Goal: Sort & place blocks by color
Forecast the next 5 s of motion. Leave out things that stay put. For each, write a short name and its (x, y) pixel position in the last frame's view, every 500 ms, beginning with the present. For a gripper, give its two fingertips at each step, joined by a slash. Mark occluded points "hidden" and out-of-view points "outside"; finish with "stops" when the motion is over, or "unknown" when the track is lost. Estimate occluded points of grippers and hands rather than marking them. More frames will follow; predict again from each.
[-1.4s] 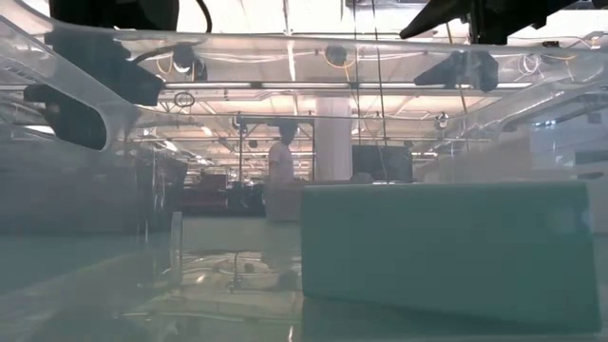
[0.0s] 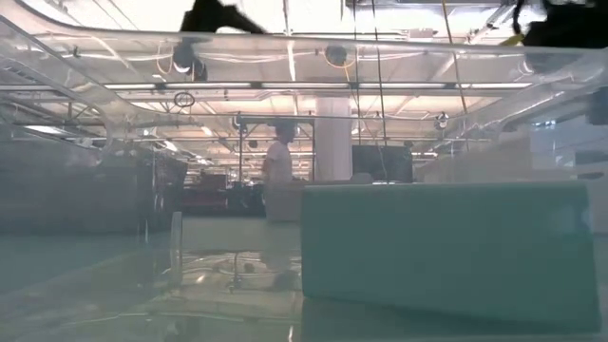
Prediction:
teal block: hidden hidden hidden hidden hidden hidden hidden hidden (380, 1) (389, 3) (402, 6)
robot's left gripper: (267, 42)/(288, 2) (291, 13)/outside (291, 9)/outside (291, 9)/outside (291, 9)/outside (295, 3)/outside (294, 9)/outside (293, 14)/outside (293, 14)/outside (292, 16)/outside (270, 13)/outside
robot's right gripper: outside outside outside outside outside (474, 63)/(474, 86) outside outside outside outside/(372, 12) outside/(386, 14)

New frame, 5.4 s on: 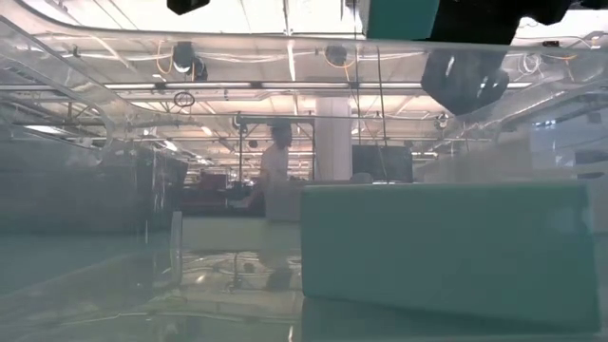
teal block: (401, 11) (413, 143) (368, 200) (350, 223) stops
robot's right gripper: outside/(380, 39) outside/(376, 38) outside outside outside outside outside outside outside outside outside

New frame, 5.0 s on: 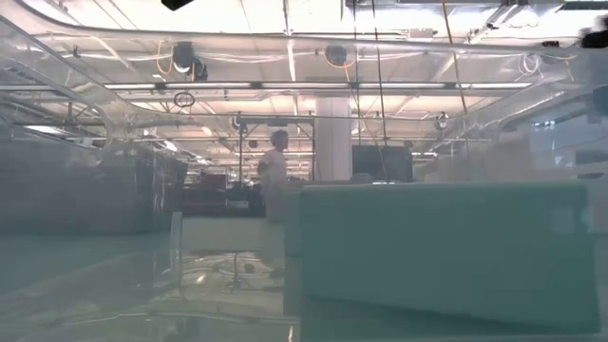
dark blue block: hidden (390, 25) (372, 10) (351, 6) (339, 13) hidden hidden hidden (308, 80) (309, 148) (300, 163)
robot's left gripper: outside outside outside (328, 12)/outside (329, 24)/(347, 7) (341, 25)/(344, 22) (333, 13)/(336, 10) outside (312, 85)/(315, 83) (311, 153)/(315, 151) (305, 170)/(309, 166)
robot's right gripper: outside (433, 69)/(437, 80) outside outside outside (335, 16)/(341, 24) (367, 32)/(379, 43) (376, 72)/(389, 81) (386, 83)/(401, 88) (418, 115)/(436, 117) (428, 142)/(443, 143)

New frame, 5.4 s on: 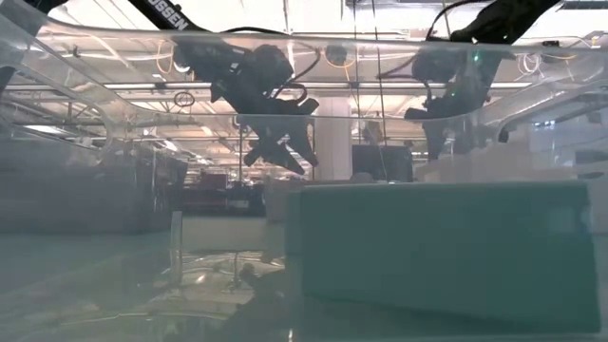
dark blue block: hidden hidden hidden hidden hidden (410, 170) (372, 106) (348, 62) (350, 61) stops
robot's left gripper: (305, 171)/(317, 163) (307, 171)/(322, 157) (307, 171)/(321, 157) (308, 170)/(322, 156) (308, 171)/(322, 156) (307, 171)/(321, 156) (344, 113)/(350, 95) (354, 71)/(363, 67) (345, 63)/(359, 61) (351, 55)/(361, 50) (353, 55)/(357, 52)
robot's right gripper: (432, 164)/(451, 167) (435, 189)/(432, 184) (444, 212)/(432, 208) (440, 213)/(428, 209) (450, 231)/(442, 229) (416, 183)/(416, 182) (347, 64)/(350, 68) (340, 41)/(344, 45) (343, 50)/(348, 53) (341, 46)/(346, 49) (340, 45)/(347, 49)

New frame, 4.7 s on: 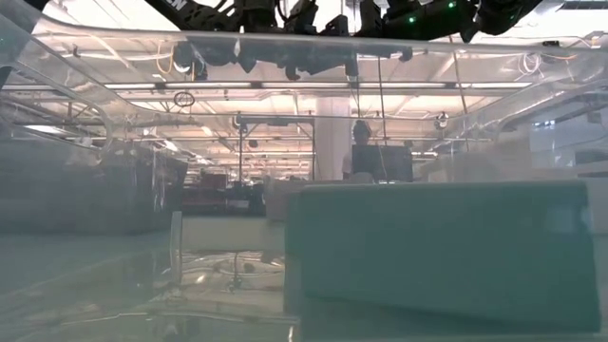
dark blue block: (351, 60) (355, 58) (335, 38) (315, 70) (315, 123) (320, 152) hidden hidden hidden hidden hidden
robot's left gripper: (352, 55)/(356, 52) (355, 53)/(358, 51) (336, 37)/(339, 35) (321, 63)/(324, 61) (313, 137)/(316, 135) (317, 153)/(323, 150) (306, 146)/(319, 138) (265, 91)/(277, 87) (226, 92)/(238, 90) (221, 91)/(233, 91) (205, 98)/(217, 96)
robot's right gripper: (341, 45)/(345, 48) (344, 42)/(355, 47) (375, 23)/(387, 32) (380, 66)/(391, 79) (390, 107)/(401, 121) (396, 120)/(406, 133) (392, 107)/(403, 122) (404, 116)/(415, 126) (415, 125)/(428, 132) (433, 140)/(450, 147) (433, 150)/(445, 154)

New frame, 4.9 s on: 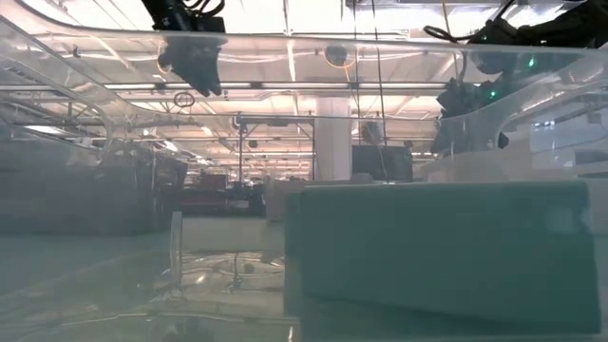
robot's left gripper: (211, 95)/(223, 94) (205, 109)/(218, 102) (198, 118)/(208, 107) (183, 148)/(193, 138) (183, 150)/(193, 140) (183, 150)/(193, 140) (183, 149)/(193, 140) (180, 116)/(188, 102) (168, 83)/(173, 65) (145, 63)/(150, 45) (117, 52)/(124, 35)
robot's right gripper: (433, 148)/(446, 153) (433, 157)/(444, 161) (429, 150)/(440, 156) (429, 151)/(440, 156) (436, 154)/(447, 161) (440, 156)/(452, 163) (440, 150)/(452, 157) (448, 96)/(458, 108) (473, 48)/(479, 64) (493, 35)/(501, 51) (510, 43)/(523, 55)

